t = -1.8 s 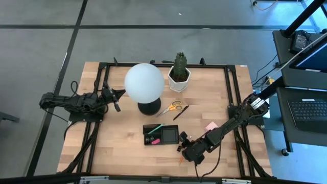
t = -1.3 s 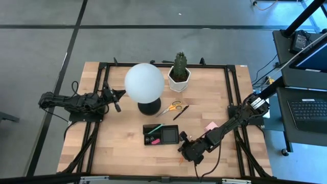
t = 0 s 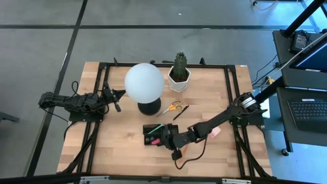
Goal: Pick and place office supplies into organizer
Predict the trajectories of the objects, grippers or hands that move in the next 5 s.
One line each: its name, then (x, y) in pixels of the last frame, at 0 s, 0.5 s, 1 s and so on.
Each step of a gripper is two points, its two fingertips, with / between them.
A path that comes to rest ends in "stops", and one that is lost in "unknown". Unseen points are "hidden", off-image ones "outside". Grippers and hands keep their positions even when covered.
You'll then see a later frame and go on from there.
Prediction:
robot's right gripper: (159, 144)/(159, 144) (158, 139)/(158, 139) (158, 141)/(158, 138) (177, 143)/(176, 140) (191, 141)/(190, 138) (194, 139)/(193, 136) (194, 139)/(193, 136) stops

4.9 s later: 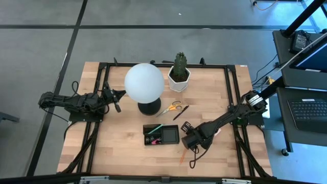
orange pencil: (184, 153) (184, 153) (184, 153) (184, 153) (182, 152) (179, 148) (181, 143) (181, 132) (170, 129) (164, 126) (162, 124)
robot's right gripper: (194, 138)/(190, 135) (193, 138)/(190, 136) (194, 139)/(191, 137) (194, 139)/(191, 137) (192, 138)/(192, 138) (192, 138)/(192, 137) (195, 133)/(195, 133) (197, 124)/(197, 123) (187, 117)/(187, 116) (178, 111)/(178, 111) (174, 109)/(173, 109)

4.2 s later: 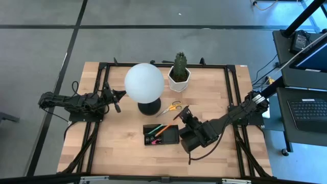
orange pencil: (166, 128) (163, 125) (161, 123) (159, 121) (159, 123) (159, 124) (158, 125) stops
robot's right gripper: (183, 114)/(182, 114) (176, 110)/(176, 110) (173, 109)/(173, 109) (172, 112)/(171, 112) (171, 112)/(171, 112) (169, 114)/(169, 114) (169, 116)/(168, 116) (169, 116)/(167, 116) (170, 117)/(167, 117) (185, 122)/(183, 119) (190, 119)/(188, 116)

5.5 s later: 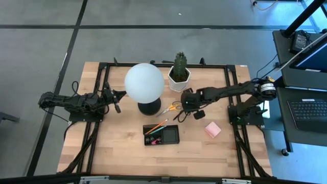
robot's right gripper: (189, 108)/(187, 105) (186, 107)/(185, 103) (189, 108)/(186, 102) (189, 111)/(186, 105) (189, 110)/(187, 106) (188, 108)/(187, 107) (189, 109)/(188, 109) (187, 111)/(186, 110) (187, 110)/(186, 109) (188, 111)/(187, 110) (191, 114)/(191, 114)

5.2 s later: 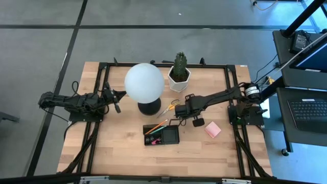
dark pen: (180, 119) (178, 107) (169, 111) (163, 115) (161, 119) (160, 122) (159, 125) (158, 126) (157, 127) stops
robot's right gripper: (194, 111)/(194, 111) (190, 105)/(190, 104) (180, 107)/(180, 106) (171, 107)/(170, 106) (169, 112)/(168, 112) (168, 115)/(167, 115) (167, 116)/(166, 117) (166, 118)/(165, 119) (167, 119)/(164, 119) (168, 121)/(165, 122) (180, 121)/(179, 117)

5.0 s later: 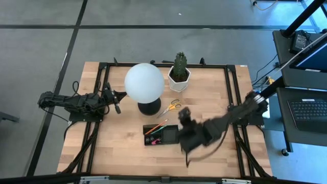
yellow-handled scissors: (170, 107) (170, 107) (170, 107) (170, 107) (170, 107) (170, 107) (170, 107) (170, 107) (174, 109) (184, 113) (188, 114)
robot's right gripper: (180, 121)/(179, 117) (183, 111)/(182, 106) (181, 105)/(178, 99) (177, 106)/(175, 101) (177, 106)/(175, 101) (177, 107)/(175, 103) (179, 109)/(177, 104) (179, 109)/(178, 106) (181, 109)/(180, 107) (191, 114)/(191, 112) (197, 112)/(196, 110)

